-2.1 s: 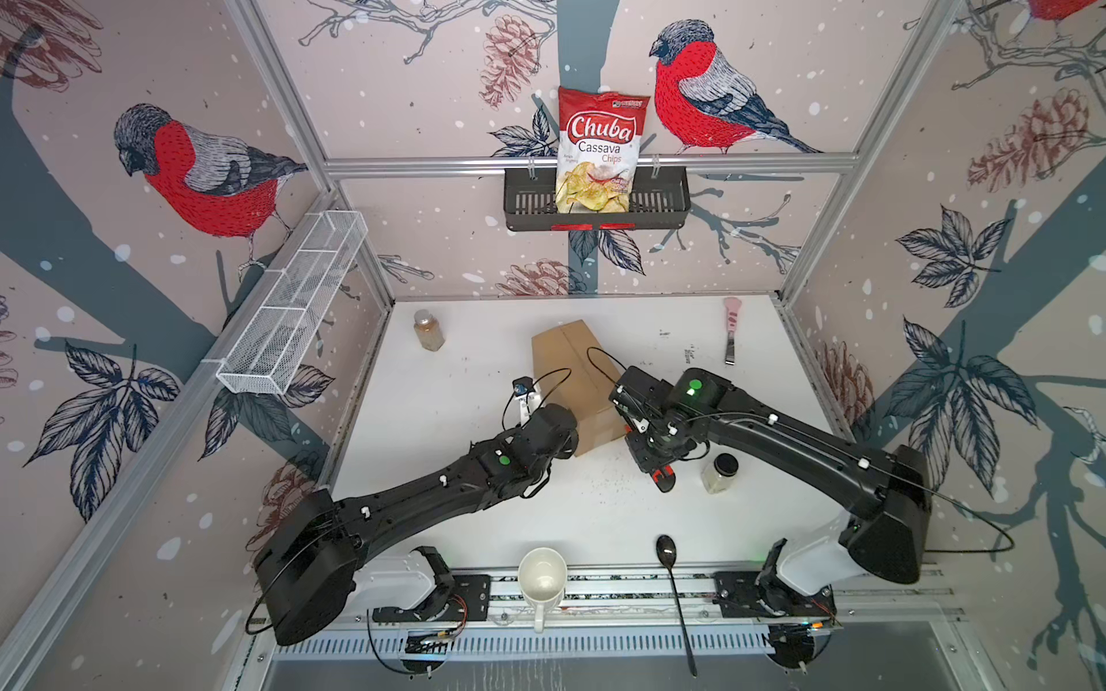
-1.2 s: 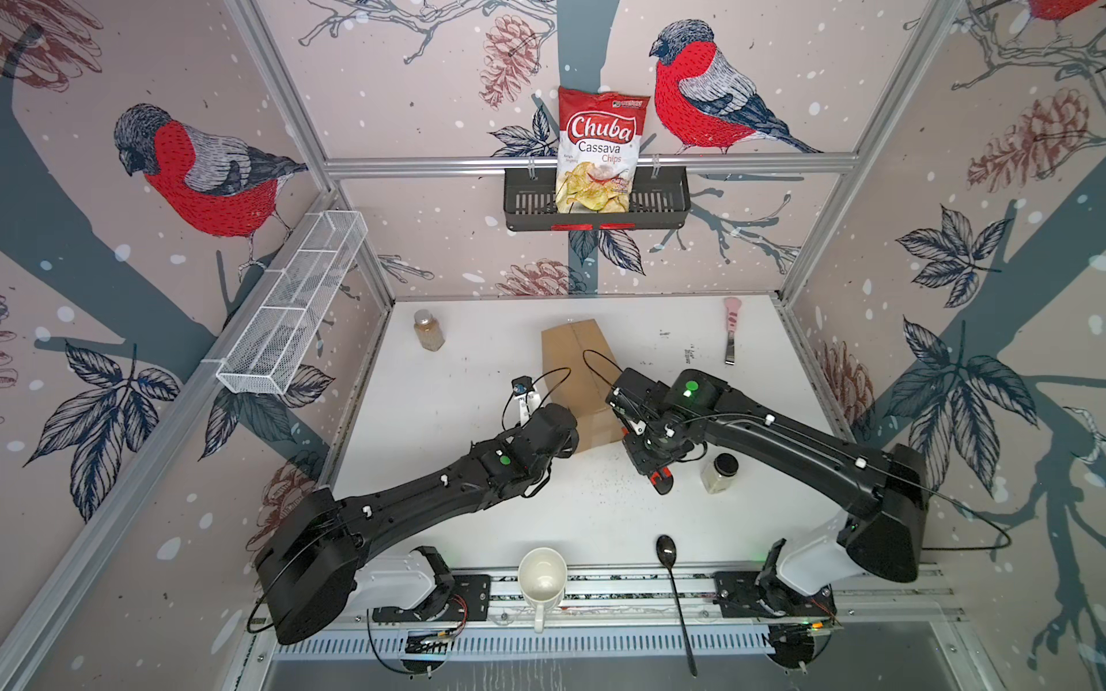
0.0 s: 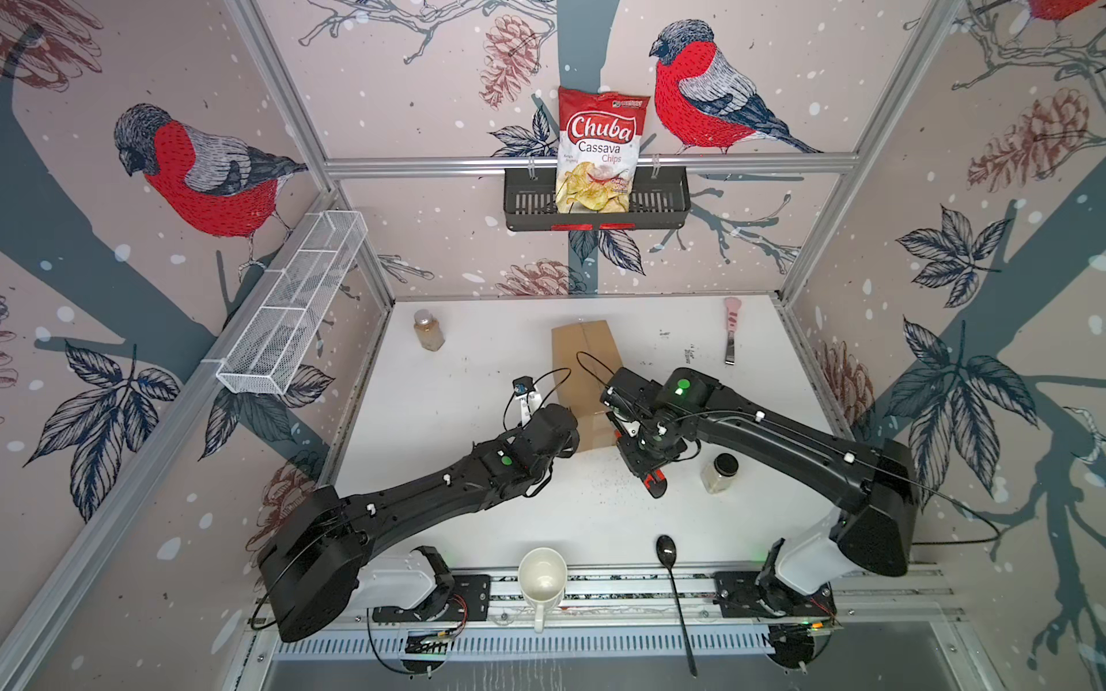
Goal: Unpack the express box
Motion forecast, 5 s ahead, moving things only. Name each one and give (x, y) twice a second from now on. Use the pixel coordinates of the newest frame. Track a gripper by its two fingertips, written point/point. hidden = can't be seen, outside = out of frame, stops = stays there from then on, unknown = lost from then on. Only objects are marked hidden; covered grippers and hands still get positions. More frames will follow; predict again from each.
red and black utility knife: (636, 460) (629, 458) (635, 459) (657, 467) (675, 430) (681, 392) stops
robot's left gripper: (547, 419)/(569, 412) (552, 418)/(573, 412) (549, 412)/(570, 406) (544, 402)/(566, 394) (545, 394)/(569, 386) (536, 387)/(566, 379) (531, 385)/(560, 378) (534, 387)/(563, 380) (534, 387)/(563, 380) (531, 383)/(562, 376) (533, 380)/(573, 375)
robot's right gripper: (631, 469)/(646, 461) (622, 468)/(637, 460) (631, 468)/(645, 460) (652, 481)/(666, 473) (683, 417)/(700, 414) (673, 399)/(687, 398) (665, 400)/(678, 399) (666, 404)/(679, 403) (666, 402)/(683, 401) (667, 387)/(688, 386) (630, 357)/(655, 353)

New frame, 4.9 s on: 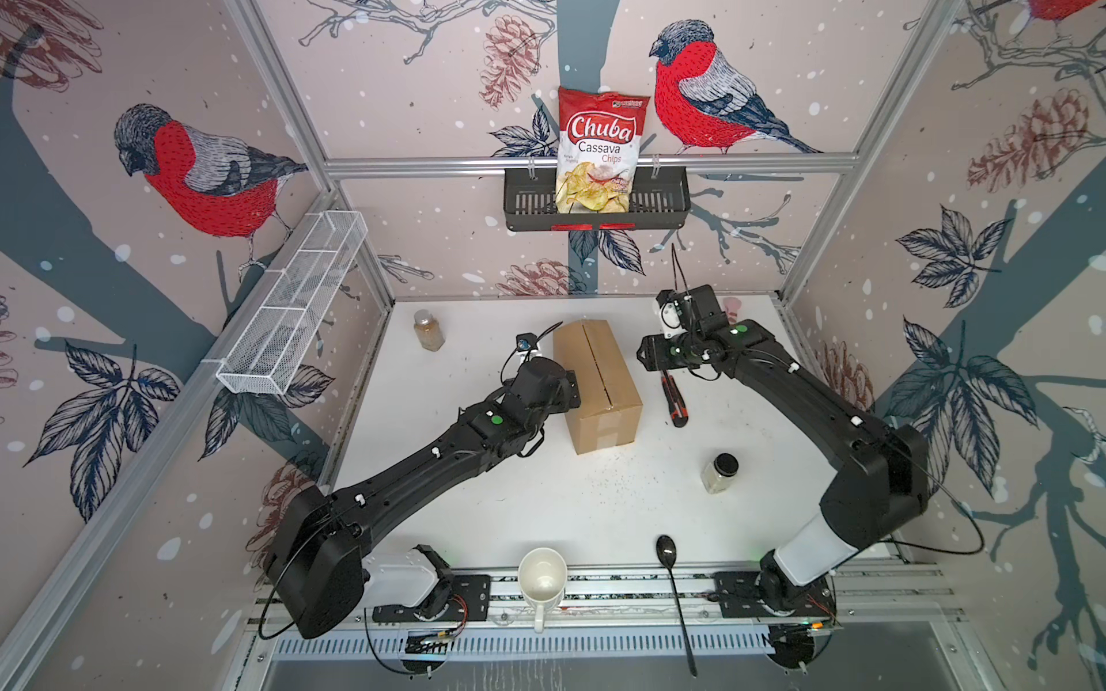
robot's left gripper: (532, 380)/(572, 375) (540, 374)/(582, 370) (555, 365)/(597, 365) (559, 357)/(601, 360) (560, 346)/(594, 350) (556, 348)/(590, 352) (553, 351)/(584, 355) (556, 351)/(588, 356) (553, 349)/(582, 354) (535, 356)/(560, 357) (531, 358)/(549, 356)
robot's right gripper: (638, 356)/(662, 352) (607, 373)/(630, 368) (602, 375)/(624, 371) (599, 377)/(620, 372) (597, 378)/(617, 374) (596, 378)/(617, 375) (596, 376)/(616, 373) stops

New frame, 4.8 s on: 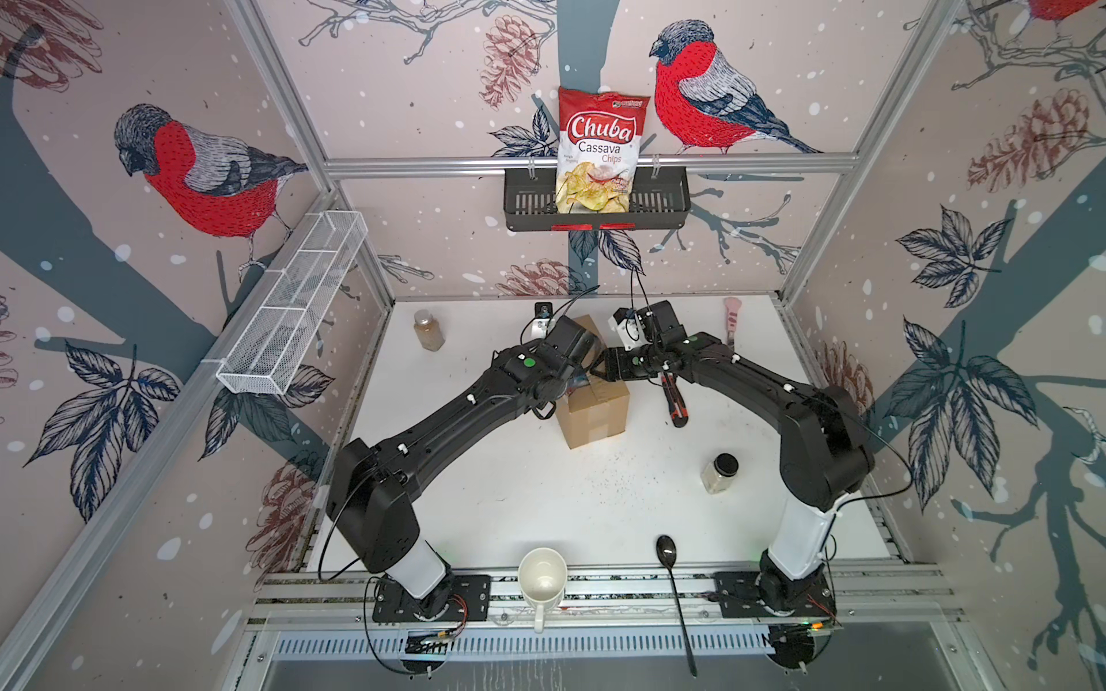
robot's left gripper: (530, 359)/(551, 358) (534, 353)/(551, 350) (528, 337)/(547, 334) (505, 366)/(510, 364) (524, 388)/(526, 387) (536, 382)/(538, 381) (548, 377)/(550, 376) (551, 370)/(553, 369) stops
robot's right gripper: (592, 371)/(612, 370) (589, 370)/(610, 368) (596, 367)/(620, 365) (598, 352)/(609, 350) (574, 354)/(574, 353) (553, 346)/(554, 346) (552, 353)/(553, 353) (551, 356)/(552, 356) (553, 340)/(555, 340) (566, 337)/(568, 337) (561, 344)/(563, 344)

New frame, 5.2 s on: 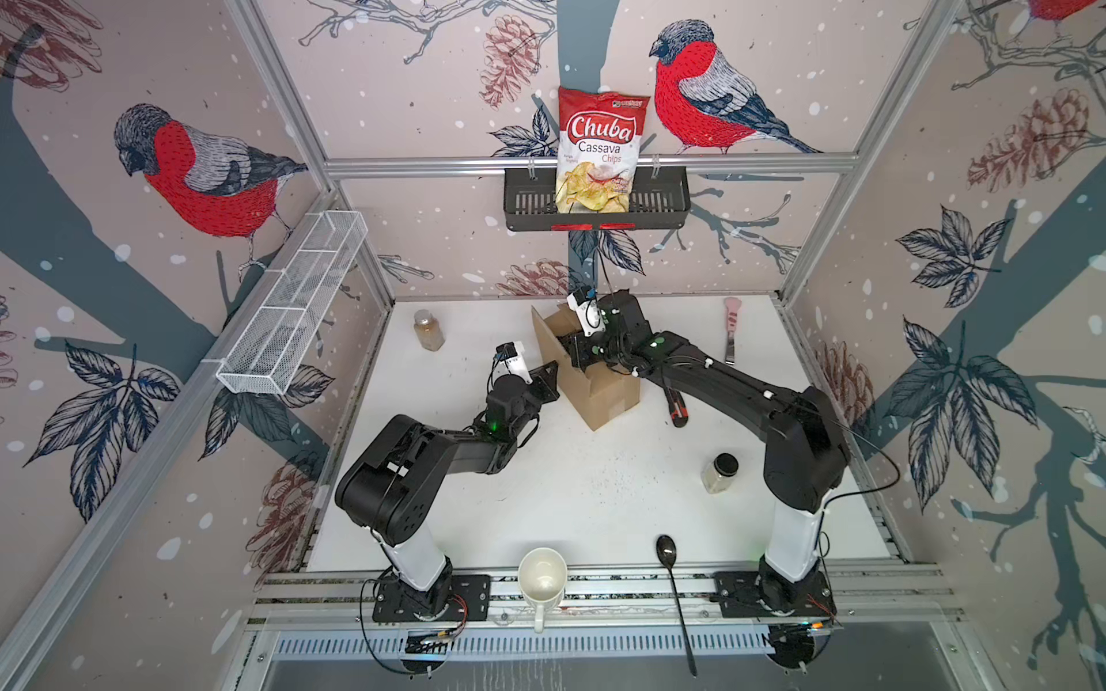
robot's left gripper: (555, 364)/(557, 363) (555, 363)/(557, 363) (551, 356)/(555, 354) (540, 339)/(554, 335) (522, 333)/(552, 325) (511, 344)/(542, 335) (520, 352)/(550, 344) (529, 336)/(564, 328) (520, 348)/(552, 344) (519, 356)/(538, 353) (518, 359)/(537, 355)
robot's right gripper: (559, 344)/(561, 344) (553, 347)/(555, 347) (550, 343)/(556, 341) (562, 349)/(571, 347) (573, 346)/(598, 336) (571, 360)/(596, 345) (586, 342)/(593, 338) (585, 339)/(588, 338) (588, 344)/(590, 343) (600, 346)/(602, 346) (597, 347)/(603, 346)

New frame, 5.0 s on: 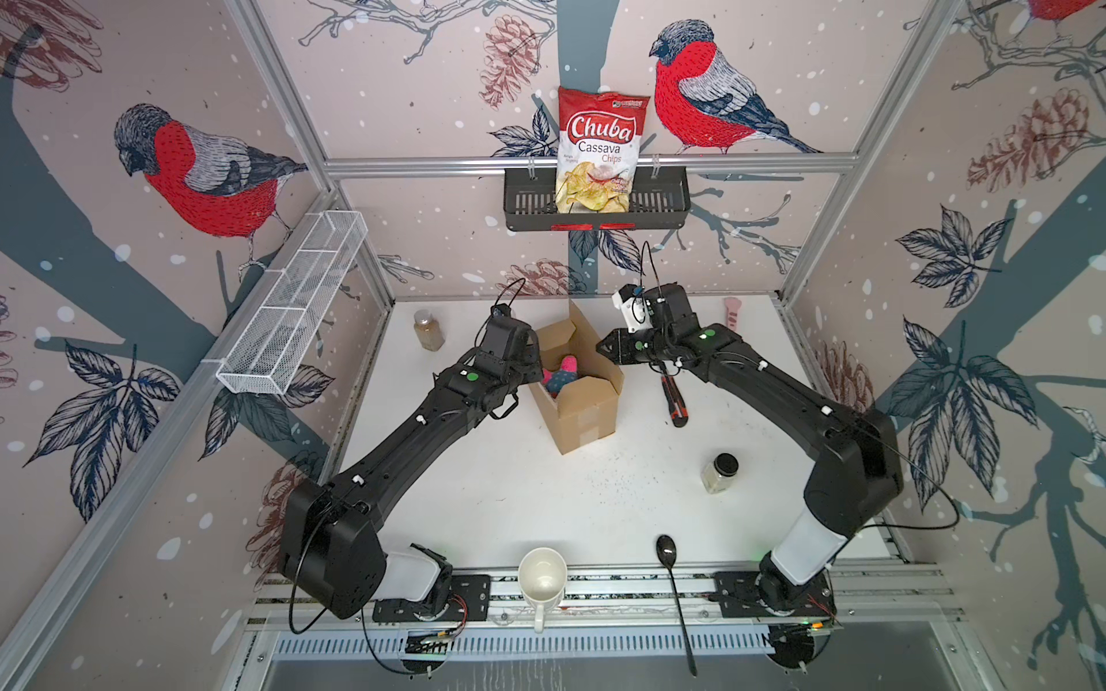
robot's right gripper: (598, 347)/(603, 347) (579, 344)/(597, 342) (577, 341)/(594, 340) (576, 343)/(586, 343) (581, 340)/(588, 341) (585, 340)/(591, 341) (587, 339)/(592, 341) (591, 340)/(594, 342) (595, 347)/(598, 350) stops

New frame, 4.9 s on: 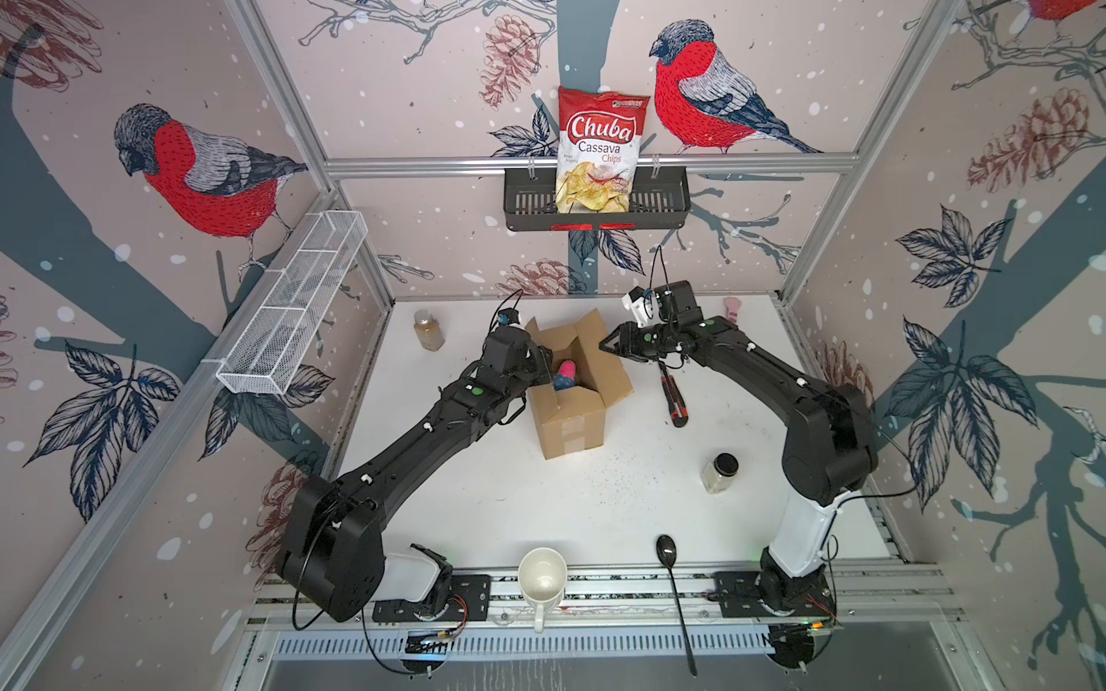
robot's left gripper: (535, 357)/(550, 354) (536, 357)/(550, 354) (537, 362)/(552, 359) (538, 365)/(552, 362) (533, 351)/(548, 348) (493, 375)/(505, 371) (502, 393)/(510, 389) (514, 396)/(521, 392) (520, 401)/(526, 398) (524, 398)/(531, 395) (512, 355)/(537, 346)
robot's right gripper: (601, 346)/(611, 349) (597, 359)/(607, 360) (594, 358)/(608, 358) (595, 350)/(613, 347) (582, 335)/(609, 328) (569, 352)/(595, 343) (574, 358)/(600, 350) (571, 361)/(592, 356) (575, 364)/(583, 362) (581, 364)/(581, 364) (574, 365)/(593, 361)

